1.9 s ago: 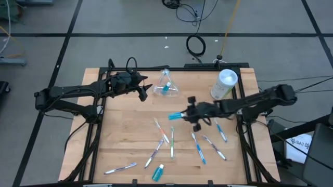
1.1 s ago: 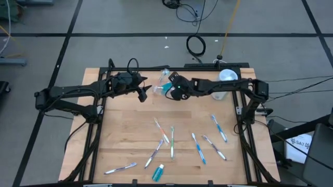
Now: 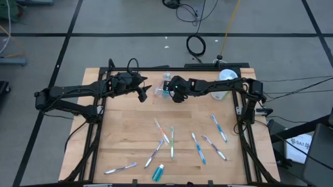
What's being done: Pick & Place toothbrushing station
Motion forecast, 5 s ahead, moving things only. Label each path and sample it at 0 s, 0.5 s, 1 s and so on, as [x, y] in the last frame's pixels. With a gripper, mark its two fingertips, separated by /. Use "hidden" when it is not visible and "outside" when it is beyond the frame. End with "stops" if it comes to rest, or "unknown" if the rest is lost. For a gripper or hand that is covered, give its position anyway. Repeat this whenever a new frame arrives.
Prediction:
robot's right gripper: [171, 86]/[168, 85] [171, 86]/[167, 84] [174, 89]/[170, 85] [173, 92]/[169, 88] [169, 92]/[165, 88] [169, 90]/[166, 86] [169, 93]/[166, 88] [168, 91]/[165, 87] [170, 89]/[167, 84] [180, 95]/[180, 89] [208, 115]/[212, 110]

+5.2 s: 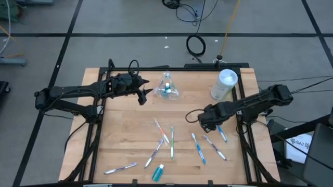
blue and white toothbrush: [220, 128] [220, 128] [220, 128] [210, 117] [194, 100] [182, 86] [179, 82] [178, 84] stops
robot's left gripper: [149, 81]/[153, 89] [150, 81]/[153, 89] [150, 81]/[153, 89] [150, 81]/[153, 89] [150, 81]/[153, 89] [150, 81]/[153, 88] [150, 81]/[153, 88] [150, 81]/[153, 88] [150, 81]/[153, 88] [150, 87]/[153, 94] [153, 104]/[157, 110]
robot's right gripper: [214, 123]/[219, 119] [215, 125]/[220, 122] [216, 123]/[219, 122] [211, 121]/[212, 120] [187, 106]/[187, 106] [184, 80]/[184, 80] [178, 80]/[178, 80] [178, 84]/[179, 83] [178, 84]/[180, 80] [184, 82]/[188, 78] [186, 81]/[189, 76]

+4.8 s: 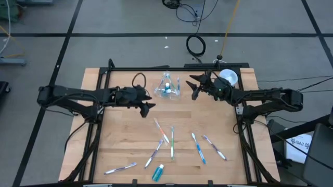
purple and white toothbrush: [121, 169] [121, 169] [121, 169] [121, 169] [121, 169] [121, 166] [124, 149] [148, 104] [163, 80] [158, 74] [157, 77]
robot's left gripper: [152, 98]/[156, 104] [155, 116]/[158, 122] [138, 141]/[139, 148] [129, 161]/[129, 169] [128, 162]/[128, 171] [128, 163]/[128, 165] [134, 149]/[134, 150] [148, 98]/[148, 98] [165, 78]/[165, 79] [163, 71]/[163, 71] [156, 76]/[156, 76]

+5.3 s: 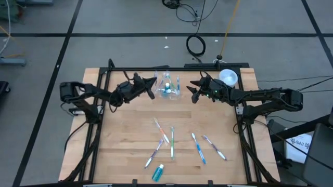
robot's left gripper: [157, 78]/[157, 78] [156, 80]/[156, 80] [156, 81]/[158, 83] [155, 81]/[159, 85] [156, 94]/[158, 98] [163, 123]/[163, 130] [166, 146]/[167, 154] [161, 162]/[163, 169] [160, 162]/[162, 169] [155, 158]/[157, 165] [156, 159]/[153, 166]
robot's right gripper: [187, 86]/[190, 82] [187, 86]/[190, 82] [187, 86]/[190, 82] [186, 88]/[189, 84] [186, 90]/[189, 85] [185, 87]/[188, 82] [184, 84]/[187, 79] [183, 94]/[185, 90] [182, 103]/[183, 97] [181, 106]/[183, 101] [181, 106]/[183, 101]

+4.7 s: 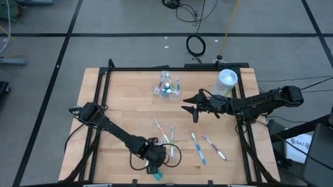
small blue mouthwash bottle: [156, 173] [156, 173] [156, 173] [157, 172] [160, 169] [160, 169] [161, 165] [165, 144] [167, 135] [167, 131] [169, 129]
robot's left gripper: [158, 155]/[158, 163] [152, 161]/[149, 168] [154, 164]/[151, 171] [154, 164]/[152, 169] [156, 163]/[154, 167] [156, 161]/[154, 167] [156, 161]/[155, 165] [160, 140]/[158, 143] [163, 130]/[161, 133] [165, 125]/[162, 127] [169, 125]/[166, 127]
robot's right gripper: [181, 106]/[183, 101] [181, 106]/[183, 101] [181, 106]/[183, 100] [181, 106]/[183, 100] [181, 106]/[183, 100] [181, 106]/[183, 100] [181, 106]/[183, 101] [182, 107]/[183, 102] [181, 120]/[181, 114] [176, 124]/[175, 119] [172, 129]/[170, 125]

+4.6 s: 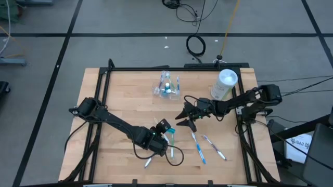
small blue mouthwash bottle: [168, 130] [169, 129] [170, 128] [171, 127] [172, 125] [173, 124] [173, 123] [172, 120] stops
robot's left gripper: [165, 125]/[163, 127] [169, 125]/[166, 127] [170, 122]/[167, 123] [171, 120]/[168, 121] [171, 119]/[168, 121] [171, 117]/[168, 120] [161, 116]/[158, 122] [155, 110]/[156, 118] [162, 112]/[163, 120] [167, 114]/[168, 121] [167, 112]/[168, 120]
robot's right gripper: [176, 124]/[175, 119] [171, 129]/[170, 124] [172, 130]/[170, 125] [171, 128]/[170, 125] [171, 127]/[170, 124] [171, 126]/[170, 124] [171, 125]/[170, 122] [169, 123]/[168, 120] [168, 121]/[167, 117] stops

